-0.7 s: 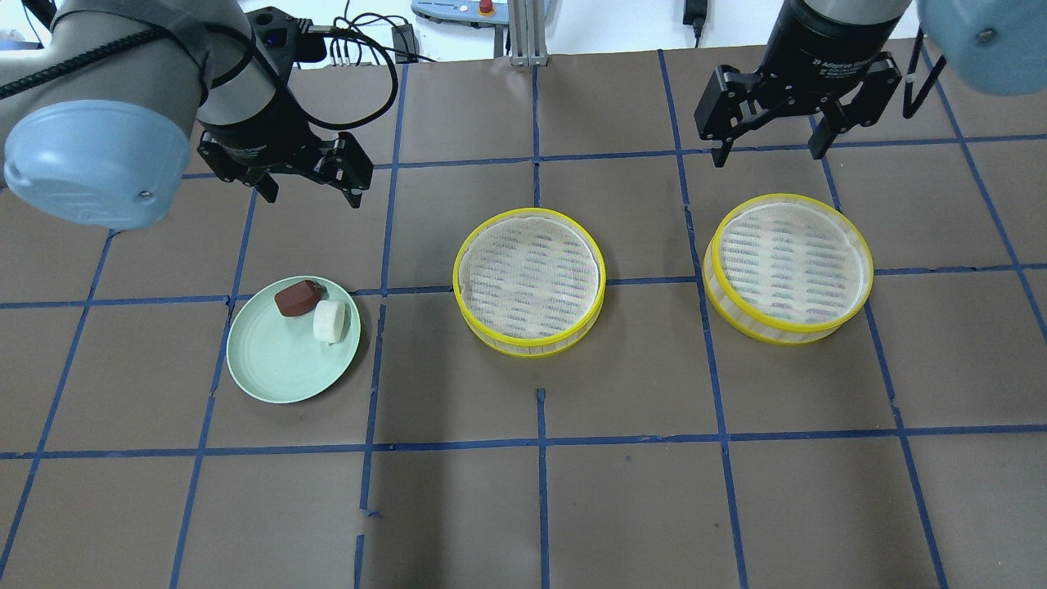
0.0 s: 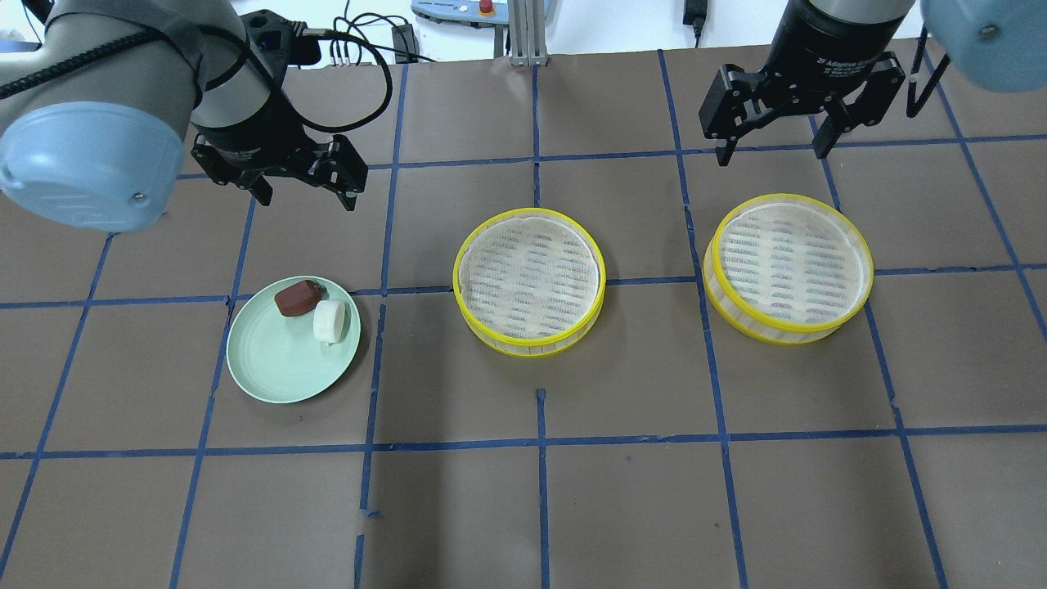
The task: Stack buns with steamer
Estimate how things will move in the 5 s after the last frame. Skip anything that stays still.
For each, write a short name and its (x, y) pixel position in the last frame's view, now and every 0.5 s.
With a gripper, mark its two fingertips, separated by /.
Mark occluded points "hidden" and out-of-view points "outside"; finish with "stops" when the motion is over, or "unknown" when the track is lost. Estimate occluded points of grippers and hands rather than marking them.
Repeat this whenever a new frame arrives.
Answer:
white bun: (329, 321) (329, 321) (329, 321) (329, 321) (329, 321) (333, 306) (350, 279) (440, 264) (523, 285) (560, 297) (560, 299)
yellow-rimmed steamer basket: (788, 268) (788, 268) (788, 268) (788, 268) (788, 268) (789, 267) (792, 263) (811, 243) (805, 235) (763, 226) (682, 226)
robot's left gripper: (272, 198)/(349, 203) (282, 230)/(353, 233) (277, 290)/(342, 289) (294, 326)/(353, 324) (301, 330)/(346, 330) (319, 323)/(324, 323) (345, 282)/(349, 282) (433, 264)/(437, 264) (472, 288)/(492, 286) (433, 280)/(494, 277) (305, 257)/(365, 262)
robot's right gripper: (724, 158)/(813, 152) (794, 150)/(883, 152) (863, 185)/(945, 188) (850, 233)/(914, 229) (832, 248)/(885, 242) (845, 255)/(869, 252) (856, 253)/(861, 252) (881, 230)/(887, 230) (888, 224)/(894, 224) (823, 212)/(829, 212) (705, 218)/(711, 218)

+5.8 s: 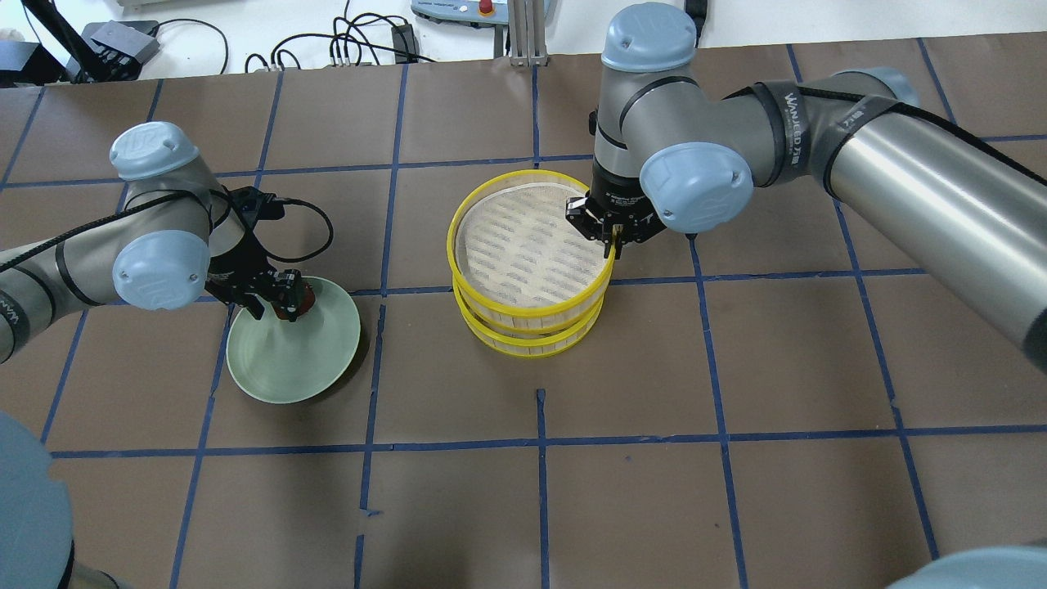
brown bun: (298, 298) (293, 301) (290, 278) (335, 248) (397, 215) (452, 196) (485, 224) (511, 243) (515, 235) (519, 231) (523, 226)
robot's left gripper: (256, 315)/(295, 316) (281, 317)/(287, 317) (281, 295)/(283, 295) (290, 264)/(292, 264) (376, 217)/(379, 216) (482, 214)/(486, 211) (481, 229)/(523, 198) (362, 196)/(425, 183) (247, 200)/(321, 195) (190, 216)/(276, 209) (180, 223)/(270, 216)
robot's right gripper: (611, 252)/(617, 252) (607, 256)/(612, 257) (605, 262)/(611, 262) (598, 262)/(620, 263) (604, 211)/(671, 215) (695, 181)/(779, 188) (724, 191)/(812, 190) stops

